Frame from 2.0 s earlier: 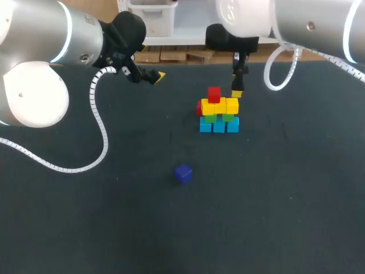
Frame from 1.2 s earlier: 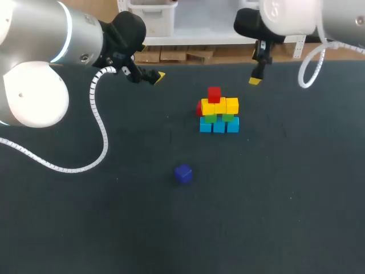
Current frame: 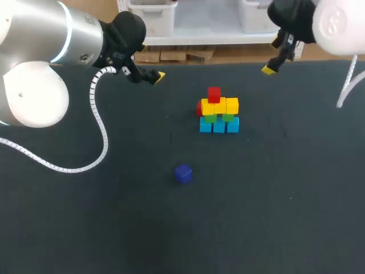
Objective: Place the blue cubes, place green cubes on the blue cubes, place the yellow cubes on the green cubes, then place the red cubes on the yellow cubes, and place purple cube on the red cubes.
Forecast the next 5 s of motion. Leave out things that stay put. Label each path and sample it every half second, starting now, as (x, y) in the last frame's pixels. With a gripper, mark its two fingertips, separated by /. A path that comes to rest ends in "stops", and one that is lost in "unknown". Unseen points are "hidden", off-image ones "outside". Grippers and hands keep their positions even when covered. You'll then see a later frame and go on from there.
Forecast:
robot's left gripper: (143, 49)/(161, 75) (143, 49)/(161, 75) (143, 49)/(161, 75) (143, 49)/(161, 75) (143, 49)/(161, 75) (141, 50)/(157, 77) (161, 52)/(164, 81) (179, 63)/(178, 89) (193, 77)/(188, 101) (194, 81)/(192, 103) (199, 86)/(196, 107)
robot's right gripper: (266, 71)/(274, 47) (281, 68)/(293, 44) (289, 69)/(302, 44) stops

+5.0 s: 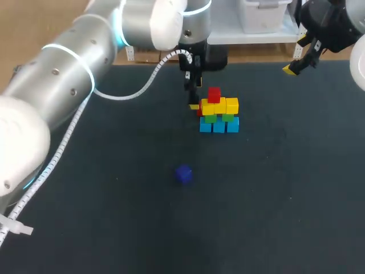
red cube: (203, 108) (203, 108) (203, 108) (203, 108) (203, 108) (204, 108) (204, 108) (204, 103) (202, 95) (194, 83) (188, 55)
robot's left gripper: (199, 86)/(196, 107) (199, 89)/(196, 110) (200, 91)/(196, 112) (200, 92)/(197, 113) (200, 93)/(197, 114) (199, 99)/(198, 108) (199, 100)/(198, 107) (199, 97)/(198, 104) (196, 89)/(196, 96) (189, 79)/(189, 86) (181, 51)/(183, 59)

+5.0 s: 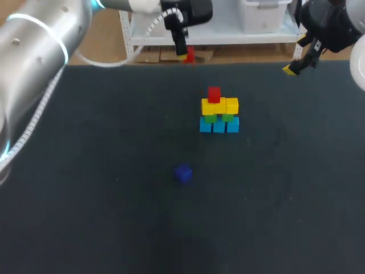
red cube: (188, 55) (207, 29) (224, 34) (232, 54) (236, 78) (238, 112) (242, 120) (245, 128) (214, 156) (189, 175) (187, 176)
purple cube: (183, 174) (183, 174) (183, 174) (183, 174) (183, 174) (183, 174) (183, 174) (183, 174) (177, 175) (172, 177) (171, 178)
robot's left gripper: (181, 51)/(183, 59) (201, 17)/(201, 26) (216, 22)/(216, 32) (223, 44)/(222, 54) (227, 68)/(226, 79) (230, 100)/(228, 112) (234, 123)/(232, 133) (238, 123)/(236, 132) (242, 121)/(238, 136) (246, 106)/(241, 132) (231, 64)/(227, 100)

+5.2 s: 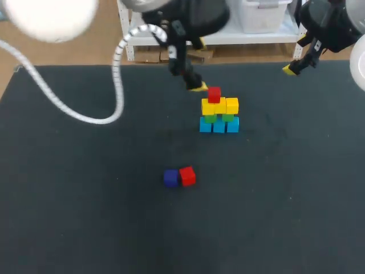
robot's left gripper: (202, 50)/(203, 87) (168, 49)/(177, 87) (143, 31)/(161, 66) (123, 29)/(144, 59) (100, 29)/(125, 54) stops
robot's right gripper: (288, 70)/(301, 45) (288, 70)/(301, 45) (288, 70)/(301, 45) (288, 70)/(301, 45) (288, 70)/(301, 45) (288, 70)/(301, 45) (288, 70)/(301, 45) (288, 70)/(301, 45) (288, 70)/(301, 45) (290, 67)/(303, 42) (293, 107)/(292, 76)

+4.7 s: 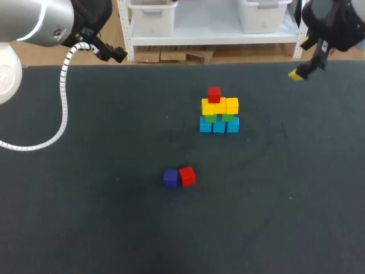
red cube: (187, 176) (187, 176) (187, 176) (187, 176) (187, 176) (187, 176) (187, 177) (191, 175) (207, 163) (224, 152) (237, 139)
robot's right gripper: (293, 76)/(303, 49) (283, 126)/(275, 93) (256, 154)/(238, 124) (232, 172)/(213, 143) (214, 177)/(195, 151) (204, 180)/(187, 156) (204, 190)/(186, 167) (196, 187)/(186, 171) (202, 182)/(197, 174) (230, 167)/(225, 158) (240, 143)/(237, 133)

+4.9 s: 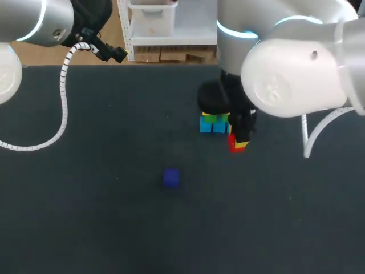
red cube: (237, 143) (236, 122) (236, 102) (236, 82) (232, 85) (229, 89) (229, 93) stops
robot's right gripper: (239, 147)/(235, 137) (243, 123)/(241, 114) (247, 93)/(246, 84) (238, 85)/(237, 76) (234, 88)/(233, 80) (231, 92)/(229, 84) (231, 96)/(230, 89) (230, 98)/(229, 91) (230, 100)/(229, 91) (232, 102)/(229, 86) (244, 89)/(244, 66)

